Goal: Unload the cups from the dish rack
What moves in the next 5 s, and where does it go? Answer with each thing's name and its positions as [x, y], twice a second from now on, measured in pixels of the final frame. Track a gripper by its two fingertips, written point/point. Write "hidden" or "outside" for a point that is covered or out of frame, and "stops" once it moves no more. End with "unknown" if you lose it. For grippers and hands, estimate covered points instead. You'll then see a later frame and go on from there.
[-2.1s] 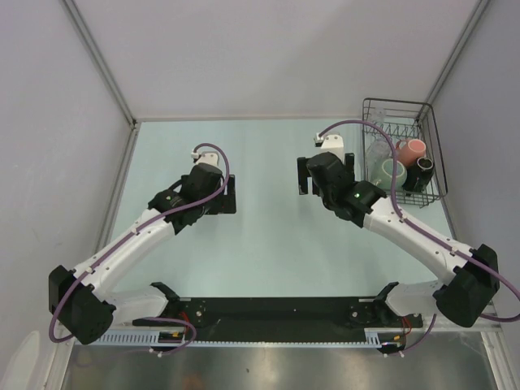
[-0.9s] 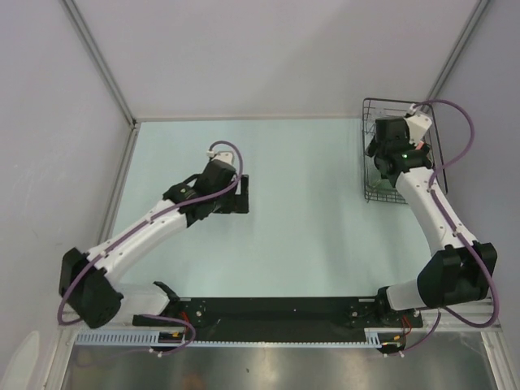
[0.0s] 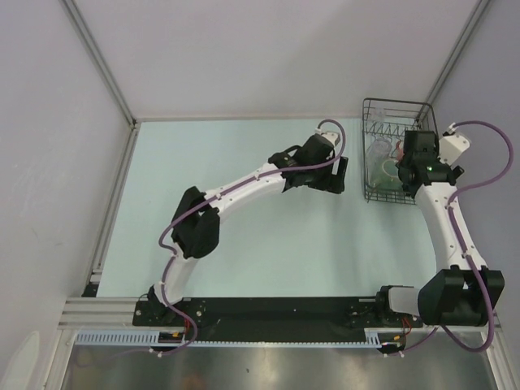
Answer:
black wire dish rack: [403, 152] [403, 152] [403, 152] [401, 152] [396, 155] [388, 159] [362, 170] [326, 181] [305, 182] [295, 183] [295, 183]
black mug: hidden [419, 175] [419, 175] [418, 175] [413, 181] [406, 185] [378, 197] [338, 214] [320, 212] [313, 210] [313, 210]
pink mug: [410, 152] [410, 152] [410, 152] [410, 152] [407, 157] [400, 161] [374, 171] [338, 182] [316, 183] [305, 184] [305, 184]
green mug: [388, 175] [388, 175] [388, 175] [387, 175] [382, 177] [375, 181] [348, 194] [309, 210] [290, 211] [282, 211] [282, 211]
large clear glass: [378, 151] hidden hidden hidden [378, 151] [371, 155] [344, 166] [306, 180] [284, 183] [273, 185] [273, 185]
small clear glass: [377, 117] [377, 117] [377, 117] [377, 117] [383, 119] [376, 123] [348, 132] [313, 142] [290, 144] hidden hidden
robot's left gripper: [319, 182]/[343, 188] [267, 213]/[292, 219] [241, 213]/[268, 218] [229, 223]/[256, 227] [227, 224]/[254, 228] [225, 225]/[252, 228] [218, 223]/[245, 226] [211, 223]/[238, 224] [204, 226]/[232, 226] [203, 227]/[232, 228] [214, 210]/[244, 211]
robot's right gripper: [414, 167]/[436, 187] [354, 165]/[379, 174] [353, 161]/[375, 168] [356, 168]/[363, 170] [355, 167]/[355, 167] [349, 172]/[349, 172] [318, 189]/[318, 189] [284, 200]/[284, 200] [257, 207]/[257, 207] [241, 211]/[260, 210] [267, 164]/[294, 168]

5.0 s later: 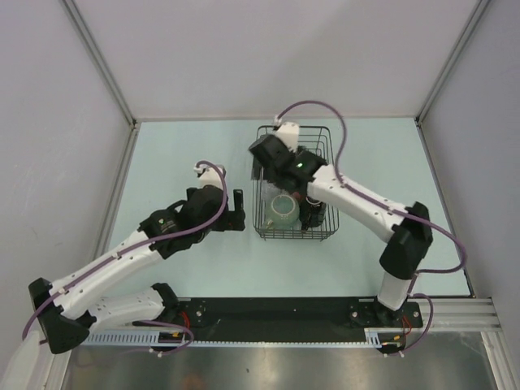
black wire dish rack: [295, 183] [295, 183] [295, 183] [294, 183] [289, 184] [284, 196] [279, 208] [282, 213] stops
black mug: [313, 210] [313, 210] [313, 210] [312, 210] [305, 212] [301, 225] [297, 239] [300, 244] [303, 244] stops
pink mug: [305, 184] [305, 184] [305, 184] [304, 184] [300, 186] [295, 198] [290, 211] [293, 216] stops
green mug: [282, 211] [282, 211] [282, 211] [281, 211] [274, 212] [269, 225] [264, 239] [269, 245] [271, 245] stops
large clear glass: [273, 185] [273, 185] [273, 185] [273, 185] [268, 184] [263, 197] [258, 210] [261, 215] stops
small clear glass: hidden [275, 145] [275, 145] [276, 145] [276, 145] [270, 156] [264, 166] [266, 171] stops
robot's left gripper: [213, 212]/[243, 213] [231, 192]/[257, 193] [244, 192]/[259, 193] [245, 198]/[257, 199] [250, 197]/[250, 197] [243, 210]/[243, 210] [239, 226]/[239, 226] [242, 232]/[242, 232] [245, 233]/[245, 233] [238, 242]/[254, 246] [227, 230]/[256, 235]
robot's right gripper: [261, 169]/[289, 172] [325, 157]/[352, 163] [334, 165]/[357, 169] [330, 182]/[343, 183] [332, 188]/[332, 188] [324, 198]/[324, 198] [322, 212]/[322, 212] [326, 217]/[326, 217] [327, 215]/[327, 215] [324, 212]/[341, 213] [321, 197]/[346, 200]

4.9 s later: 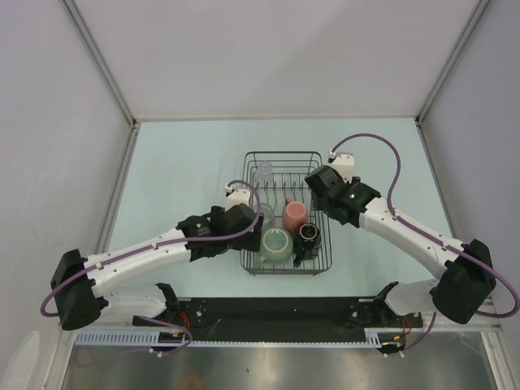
black mug: [307, 243] [307, 243] [307, 243] [307, 243] [307, 243] [307, 243] [307, 243] [307, 244] [307, 223] [310, 211] [303, 195]
robot's left gripper: [228, 234]/[257, 239] [207, 195]/[238, 195] [211, 199]/[241, 200] [206, 210]/[236, 210] [206, 215]/[235, 215] [206, 215]/[236, 216] [208, 216]/[237, 217] [208, 216]/[237, 218] [209, 215]/[238, 217] [211, 211]/[240, 212] [220, 200]/[248, 199]
robot's right gripper: [321, 200]/[345, 203] [322, 185]/[355, 185] [315, 202]/[348, 200] [293, 232]/[322, 227] [294, 236]/[322, 233] [295, 238]/[321, 235] [295, 237]/[321, 235] [296, 240]/[321, 238] [295, 214]/[323, 211] [300, 204]/[329, 201] [298, 181]/[325, 184]

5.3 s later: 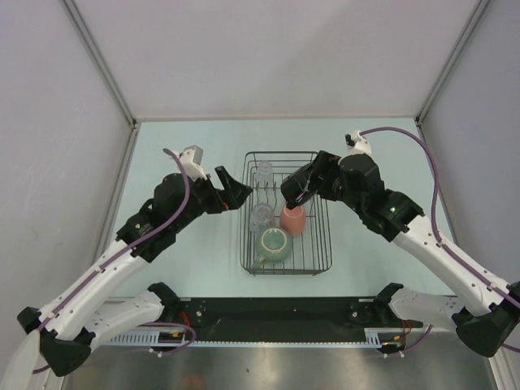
black mug: [299, 186] [292, 181] [284, 180] [276, 184] [270, 185] [268, 186] [257, 180] [228, 168] [201, 168] [200, 169] [205, 174]
robot's left gripper: [226, 191]/[250, 187] [245, 194]/[259, 187] [256, 188]/[261, 181] [263, 186]/[266, 182] [265, 178]/[265, 178] [265, 181]/[265, 180] [253, 179]/[254, 178] [213, 140]/[214, 140] [207, 162]/[208, 161] [215, 170]/[215, 170] [215, 172]/[216, 171]
robot's right gripper: [297, 176]/[320, 182] [295, 169]/[307, 179] [290, 168]/[299, 177] [275, 179]/[283, 187] [273, 174]/[280, 182] [274, 177]/[284, 186] [301, 156]/[313, 168] [314, 150]/[334, 162] [315, 155]/[339, 165] [313, 160]/[337, 169] [311, 165]/[335, 174]

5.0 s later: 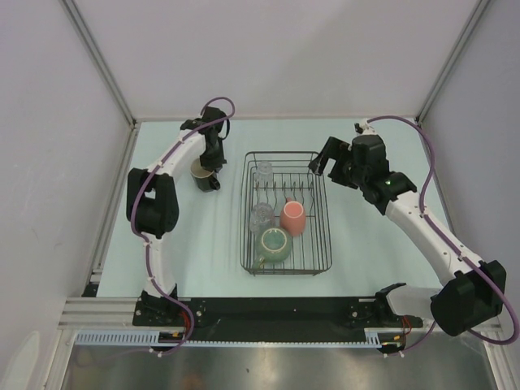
pink mug: [292, 218] [292, 218] [292, 218] [292, 218] [292, 218] [293, 218] [294, 221] [299, 204] [306, 184] [300, 177] [287, 172]
robot's left gripper: [215, 172]/[216, 171] [202, 163]/[223, 161] [198, 147]/[230, 143] [193, 185]/[224, 181] [190, 188]/[221, 184] [192, 189]/[223, 185] [193, 190]/[224, 186] [196, 188]/[227, 184] [215, 183]/[243, 179] [249, 181]/[267, 178] [267, 181]/[276, 178]
robot's right gripper: [311, 165]/[335, 174] [309, 167]/[334, 176] [293, 199]/[322, 196] [287, 210]/[317, 205] [280, 213]/[309, 207] [279, 212]/[306, 207] [281, 214]/[304, 210] [285, 206]/[309, 202] [303, 169]/[327, 172] [294, 166]/[306, 173] [288, 155]/[292, 165]

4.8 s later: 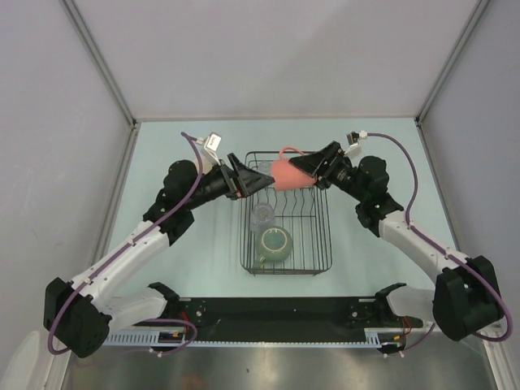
pink mug: [292, 172] [283, 172] [276, 176] [272, 184] [237, 177] [206, 203] [205, 212] stops
robot's left gripper: [261, 181]/[273, 178] [270, 180]/[277, 177] [280, 181]/[280, 181] [281, 183]/[282, 183] [251, 188]/[254, 187] [210, 205]/[213, 204] [216, 214]/[220, 214] [219, 216]/[222, 216] [212, 213]/[226, 212] [200, 181]/[224, 177] [193, 192]/[219, 188]
robot's right gripper: [291, 159]/[298, 168] [284, 155]/[286, 165] [271, 167]/[271, 175] [272, 166]/[272, 176] [309, 132]/[314, 144] [311, 148]/[327, 161] [310, 159]/[327, 171] [310, 160]/[327, 172] [311, 162]/[329, 174] [311, 167]/[331, 177] [268, 198]/[295, 192]

